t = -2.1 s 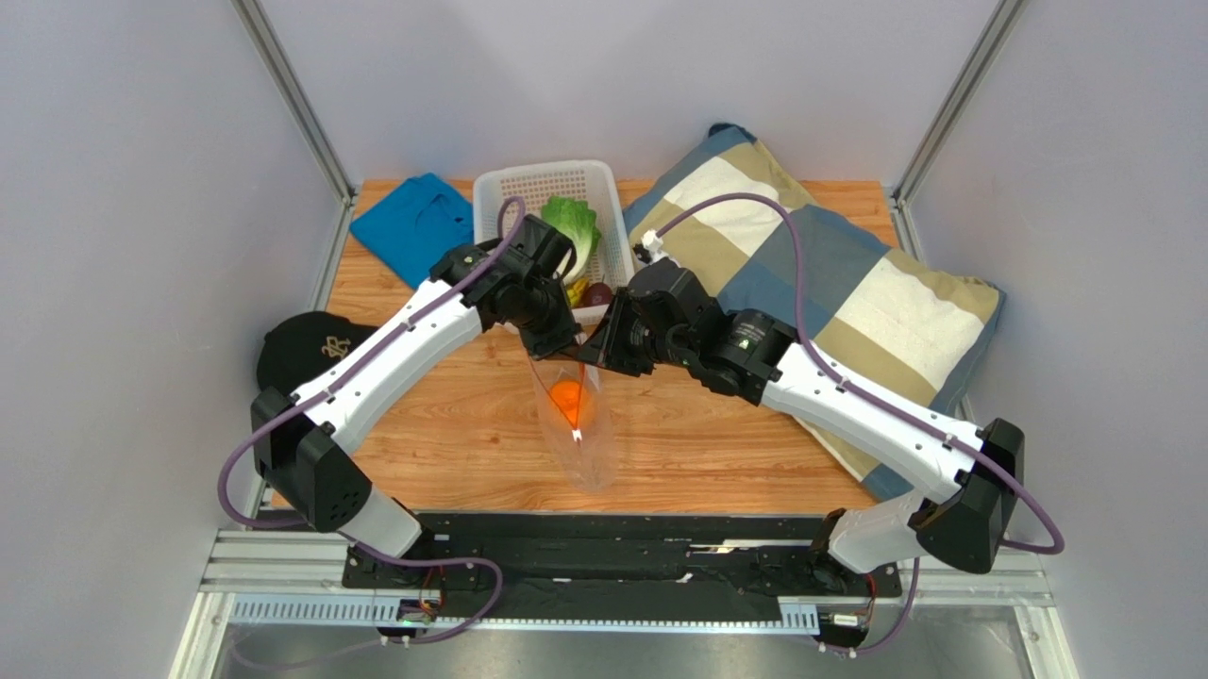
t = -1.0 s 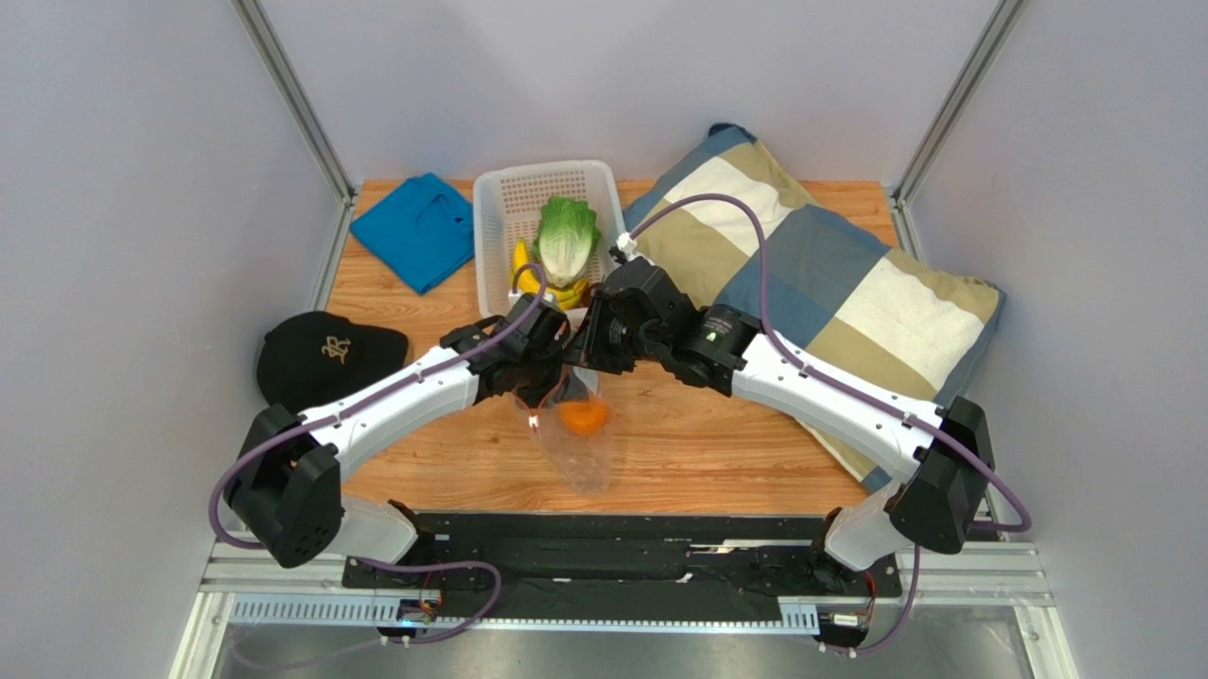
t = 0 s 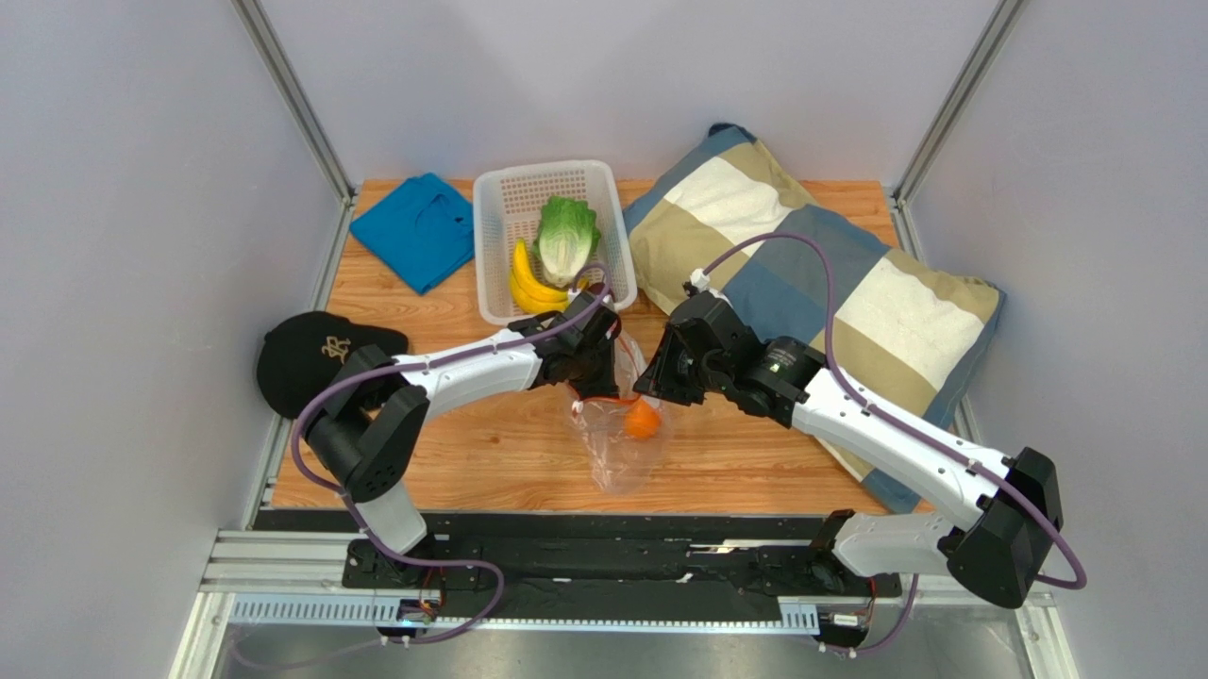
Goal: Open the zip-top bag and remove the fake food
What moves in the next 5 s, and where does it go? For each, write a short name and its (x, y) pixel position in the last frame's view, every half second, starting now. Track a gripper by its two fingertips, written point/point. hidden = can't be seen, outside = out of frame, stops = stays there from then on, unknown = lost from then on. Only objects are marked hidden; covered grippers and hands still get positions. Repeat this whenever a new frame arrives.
clear zip-top bag: (619, 421) (615, 424) (629, 438) (637, 446) (635, 446) (633, 416) (606, 386) (604, 383) (630, 395) (618, 366) (610, 367)
fake orange: (640, 421) (636, 430) (642, 438) (639, 443) (633, 439) (637, 407) (627, 370) (627, 361) (630, 390) (632, 352) (624, 343)
robot's left gripper: (616, 399)/(617, 399) (599, 404)/(609, 404) (623, 422)/(645, 425) (623, 430)/(656, 435) (630, 430)/(654, 434) (637, 389)/(662, 394) (616, 359)/(644, 356) (618, 353)/(645, 346) (629, 381)/(653, 386) (624, 335)/(653, 338) (609, 343)/(638, 334)
robot's right gripper: (637, 387)/(637, 387) (642, 391)/(642, 391) (647, 391)/(647, 391) (650, 391)/(650, 391) (655, 389)/(655, 389) (671, 382)/(671, 382) (652, 360)/(652, 360) (655, 361)/(655, 361) (672, 345)/(672, 345) (660, 323)/(660, 323) (657, 313)/(657, 313)

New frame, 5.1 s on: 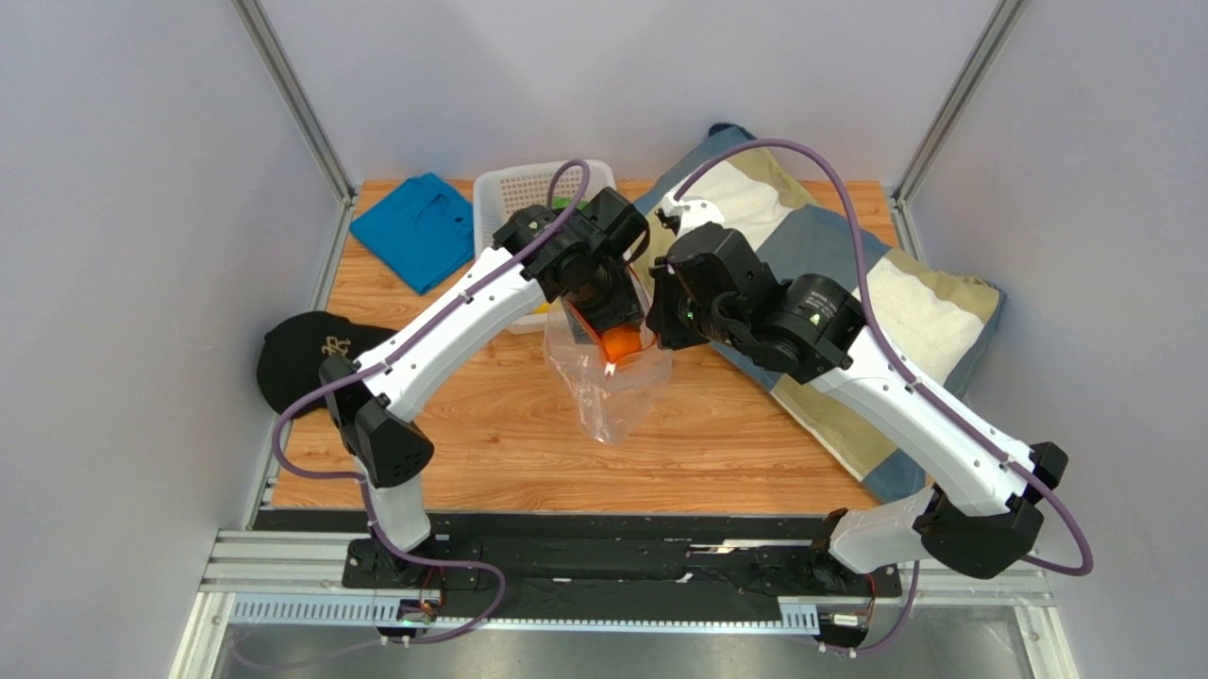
clear zip-top bag: (608, 368) (623, 369) (644, 361) (651, 354) (656, 353) (641, 376) (612, 387) (603, 404) (607, 410) (602, 430) (587, 446)
fake orange: (621, 341) (632, 346) (656, 350) (661, 350) (649, 354) (617, 387) (586, 394) (577, 409) (584, 410) (589, 416) (569, 351)
robot's left gripper: (607, 339)/(635, 328) (624, 343)/(651, 329) (650, 345)/(675, 338) (661, 336)/(682, 324) (645, 342)/(665, 328) (615, 378)/(638, 373) (585, 384)/(608, 388) (579, 399)/(601, 405) (583, 399)/(606, 404) (588, 407)/(609, 414) (524, 348)/(550, 349)
robot's right gripper: (651, 320)/(651, 320) (648, 332)/(681, 328) (659, 410)/(700, 394) (653, 424)/(688, 405) (685, 410)/(685, 410) (689, 423)/(698, 422) (658, 451)/(697, 445) (639, 375)/(660, 375) (606, 378)/(619, 377) (605, 371)/(605, 371) (630, 387)/(630, 387)

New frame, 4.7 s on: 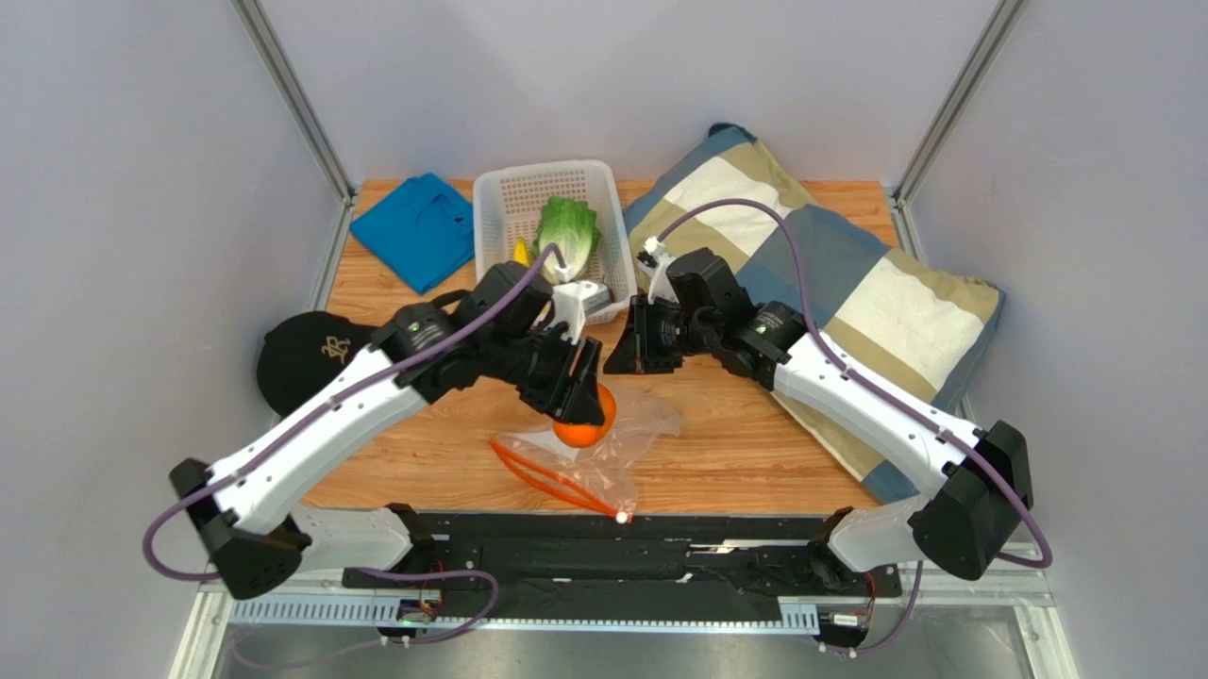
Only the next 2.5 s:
fake orange: (583, 417) (559, 305) (590, 263) (582, 274) (566, 290) (566, 290)
robot's left gripper: (580, 404)/(601, 416) (546, 303)/(570, 296) (583, 258)/(601, 248) (551, 268)/(594, 258) (509, 360)/(560, 367) (443, 369)/(469, 385)
robot's right gripper: (606, 368)/(606, 368) (651, 393)/(651, 393) (692, 397)/(693, 397) (699, 396)/(702, 396) (686, 386)/(730, 392) (790, 386)/(827, 401)

